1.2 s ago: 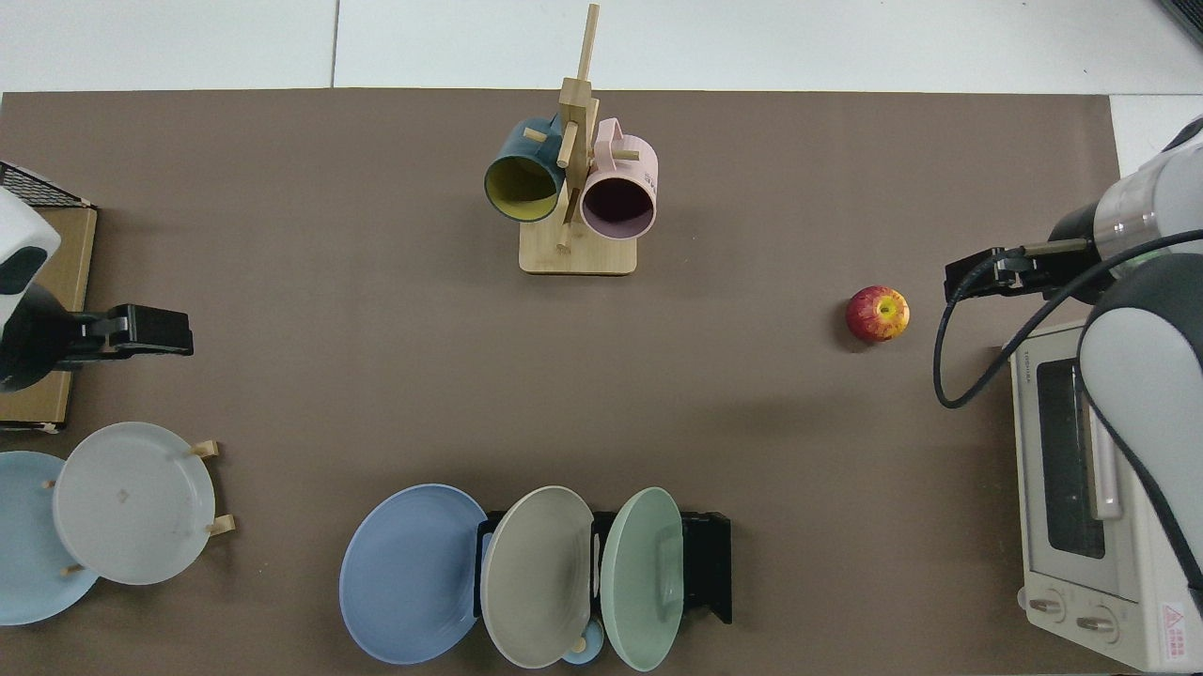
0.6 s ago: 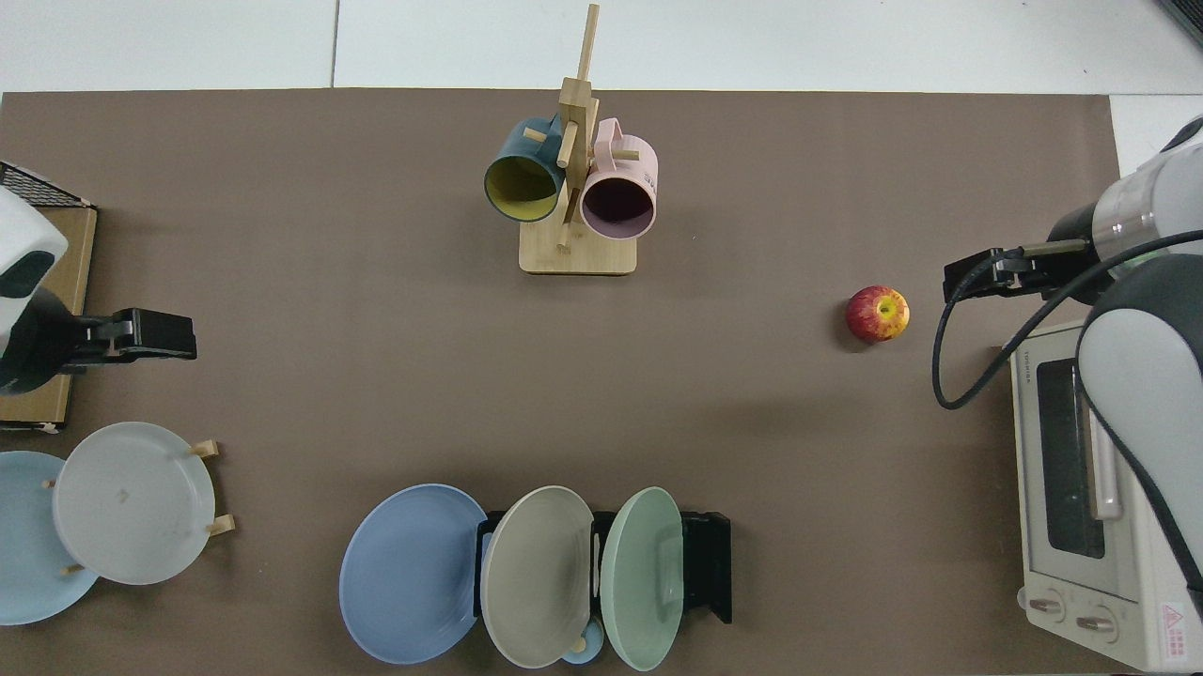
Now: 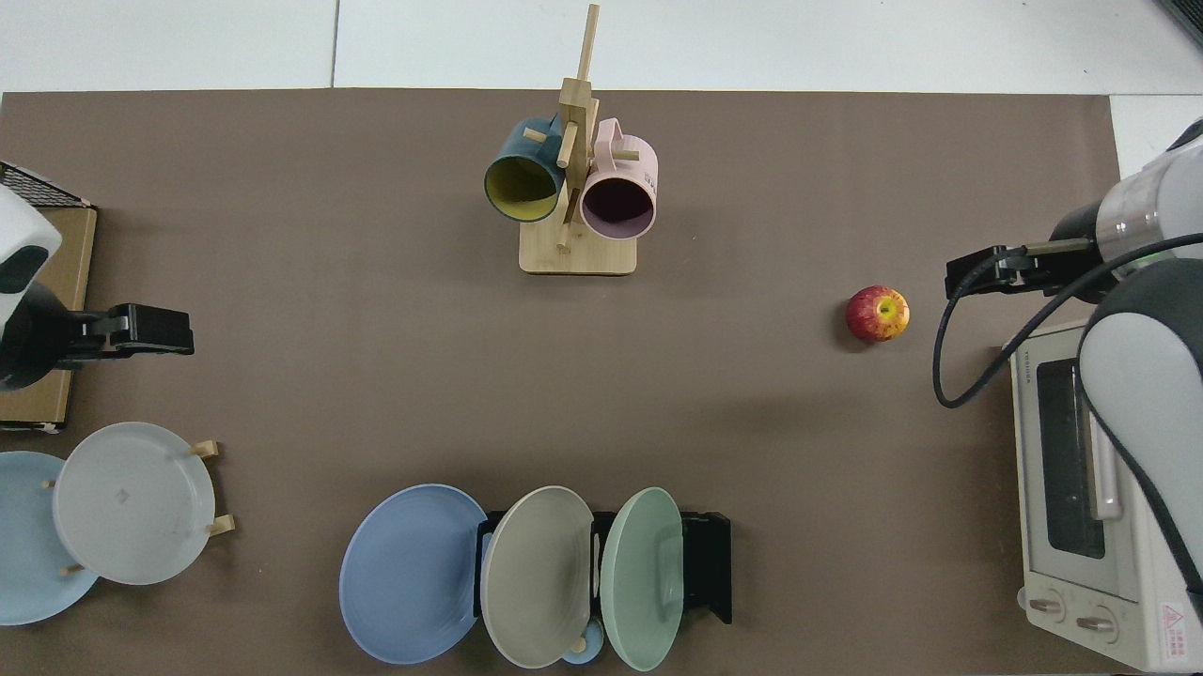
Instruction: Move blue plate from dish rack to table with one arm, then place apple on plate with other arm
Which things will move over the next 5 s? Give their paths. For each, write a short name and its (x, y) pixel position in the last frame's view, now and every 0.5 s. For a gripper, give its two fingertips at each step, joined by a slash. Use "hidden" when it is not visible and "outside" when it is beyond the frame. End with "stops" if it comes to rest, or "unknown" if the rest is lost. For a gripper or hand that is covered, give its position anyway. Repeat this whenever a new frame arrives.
blue plate: (414, 573) (414, 573) (414, 573) (414, 573) (414, 573) (414, 573) (414, 572) (412, 561) (389, 523) (373, 445) (439, 376)
red apple: (876, 314) (876, 314) (876, 314) (876, 314) (876, 314) (876, 314) (890, 303) (920, 294) (944, 291) stops
robot's left gripper: (186, 343)/(81, 358) (181, 329)/(76, 346) (166, 374)/(42, 385) (330, 533)/(224, 545) (355, 550)/(260, 559) (373, 542)/(288, 548) (379, 545)/(311, 550) (356, 550)/(345, 551) (321, 537)/(315, 538) (259, 430)/(251, 430) (353, 381)/(347, 382)
robot's right gripper: (1044, 287)/(954, 290) (977, 280)/(899, 281) (932, 286)/(863, 288) (910, 303)/(845, 304) (896, 310)/(841, 313) (894, 309)/(844, 311) (909, 286)/(856, 289) (947, 289)/(887, 293) (969, 279)/(906, 283) stops

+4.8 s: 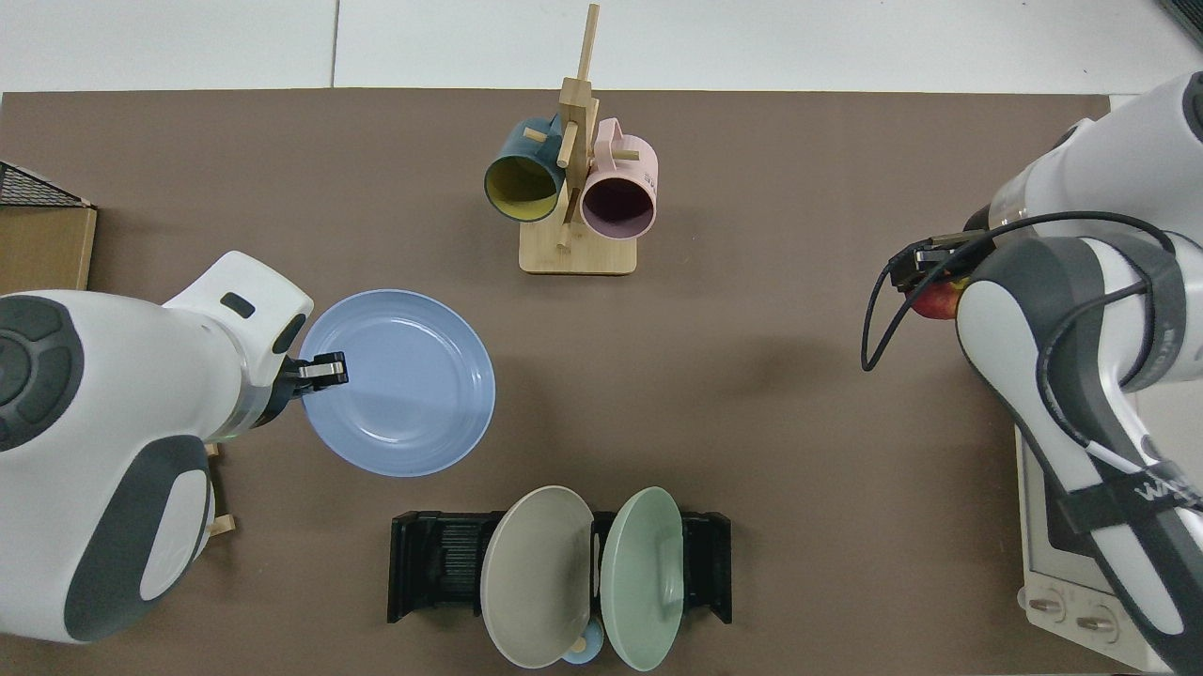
blue plate: (397, 381) (502, 368) (549, 380) (573, 390) (584, 394) stops
red apple: (942, 291) (940, 293) (936, 294) (926, 297) (917, 300) (912, 304) (886, 310) (780, 330) (633, 381) hidden (590, 409)
robot's left gripper: (313, 382)/(306, 384) (426, 371)/(420, 373) (501, 392)/(496, 393) (507, 393)/(502, 395) (522, 399)/(517, 400) (532, 399)/(507, 406) (485, 365)/(417, 381) (308, 361)/(216, 375) (217, 359)/(117, 369) (186, 354)/(78, 366) (167, 352)/(60, 368)
robot's right gripper: (967, 280)/(904, 284) (966, 281)/(903, 285) (963, 282)/(901, 286) (961, 285)/(898, 289) (947, 287)/(885, 293) (946, 290)/(884, 295) (928, 297)/(866, 302) (810, 322)/(748, 322) (663, 374)/(607, 366) (618, 408)/(566, 396) (635, 390)/(568, 371)

